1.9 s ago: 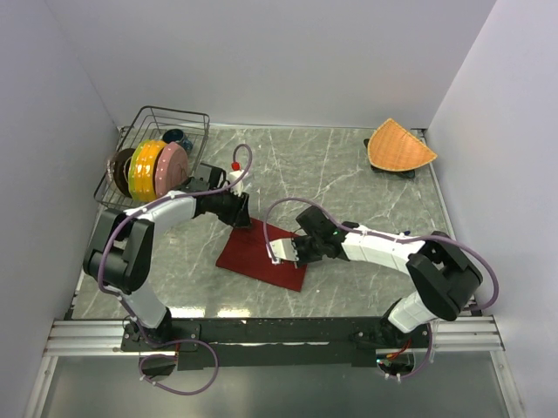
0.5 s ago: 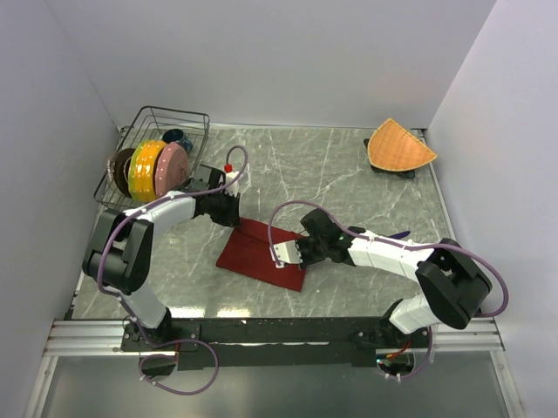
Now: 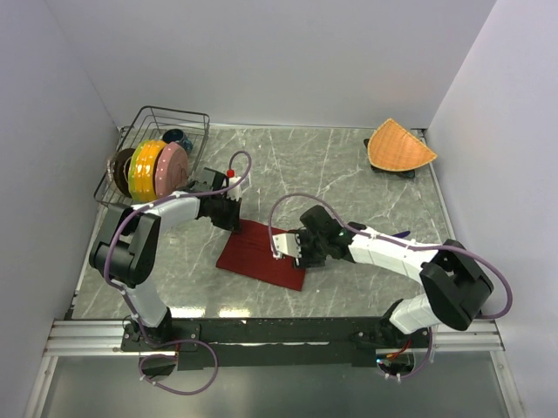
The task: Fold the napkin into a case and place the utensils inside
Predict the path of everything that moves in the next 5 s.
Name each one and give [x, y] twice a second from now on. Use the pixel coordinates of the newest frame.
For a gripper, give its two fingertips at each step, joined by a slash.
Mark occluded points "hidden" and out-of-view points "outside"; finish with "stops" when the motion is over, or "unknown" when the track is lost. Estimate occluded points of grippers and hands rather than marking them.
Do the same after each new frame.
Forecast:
robot's right gripper: [305, 260]/[303, 243] [297, 245]/[301, 235] [298, 243]/[302, 240] [303, 236]/[309, 234] [300, 234]/[309, 232] [306, 227]/[314, 227] [305, 236]/[307, 236] [307, 248]/[307, 248] [302, 243]/[302, 243] [305, 236]/[306, 236] [303, 244]/[303, 244]

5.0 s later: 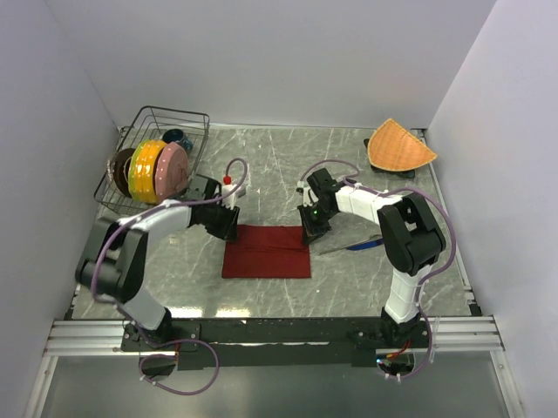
robot's left gripper: [232, 236]/[237, 238] [253, 257]/[256, 271] [271, 270]/[270, 280] [270, 275]/[270, 275] [257, 248]/[259, 258] [249, 269]/[251, 278] [250, 268]/[251, 276] [242, 236]/[247, 248] [241, 239]/[244, 253] [244, 235]/[247, 247] [247, 243]/[247, 243]

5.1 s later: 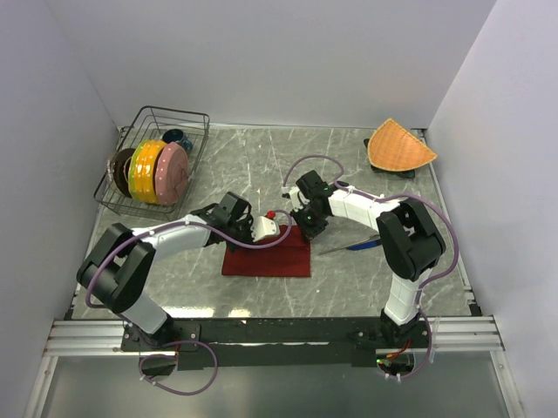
robot's left gripper: [247, 244]/[247, 244] [250, 248]/[250, 248] [248, 250]/[248, 250] [258, 246]/[261, 259] [268, 267]/[268, 280] [273, 272]/[273, 272] [272, 255]/[272, 255] [271, 243]/[271, 243] stops
robot's right gripper: [306, 241]/[306, 241] [307, 239]/[307, 239] [307, 242]/[307, 242] [307, 242]/[307, 242] [306, 242]/[306, 242] [306, 242]/[306, 242] [306, 242]/[306, 242] [306, 242]/[306, 242] [305, 241]/[305, 241] [307, 232]/[313, 229] [291, 220]/[306, 210]

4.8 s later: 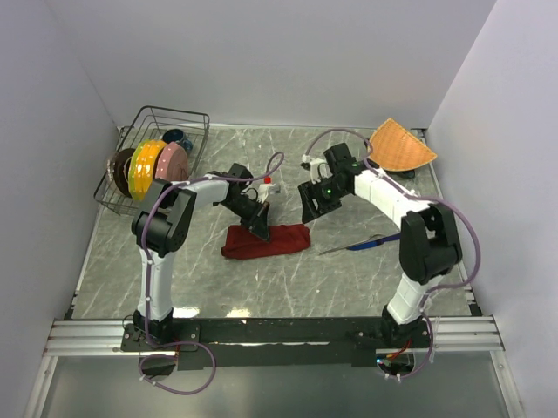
dark red napkin: [264, 241] [264, 241] [263, 242] [261, 242] [260, 242] [259, 243] [259, 243] [257, 246] stops
robot's left gripper: [269, 241]/[269, 241] [268, 241]/[268, 241] [267, 241]/[267, 241] [260, 235]/[263, 237] [269, 225]/[273, 229] [275, 233]/[279, 236] [279, 237]/[279, 237] [276, 247]/[276, 247] stops
robot's right gripper: [303, 222]/[316, 215] [286, 232]/[298, 222] [288, 240]/[290, 238] [288, 241]/[288, 241] [286, 241]/[286, 241] [286, 240]/[286, 240] [286, 240]/[286, 240] [286, 229]/[290, 228] [289, 231]/[291, 230] [288, 232]/[293, 230] [287, 236]/[289, 235]

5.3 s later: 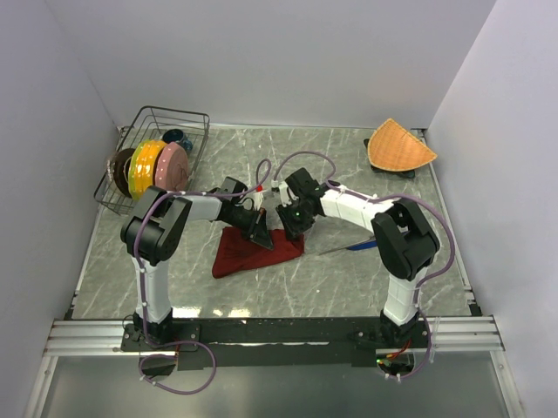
dark red napkin: [255, 249] [255, 249] [255, 248] [256, 245] [257, 244] [257, 243] [259, 241] [260, 240] stops
robot's left gripper: [273, 248]/[273, 248] [273, 248]/[273, 248] [272, 248]/[272, 248] [278, 234]/[278, 234] [274, 240]/[274, 240] [276, 235]/[276, 235] [276, 236]/[276, 236] [276, 234]/[276, 234] stops
robot's right gripper: [287, 239]/[291, 237] [292, 238]/[292, 238] [291, 231]/[291, 231] [291, 231]/[291, 231] [291, 230]/[291, 230] [289, 233]/[289, 233] [289, 232]/[289, 232] [288, 232]/[288, 232] [290, 232]/[290, 232] [289, 225]/[294, 222] [291, 227]/[294, 224]

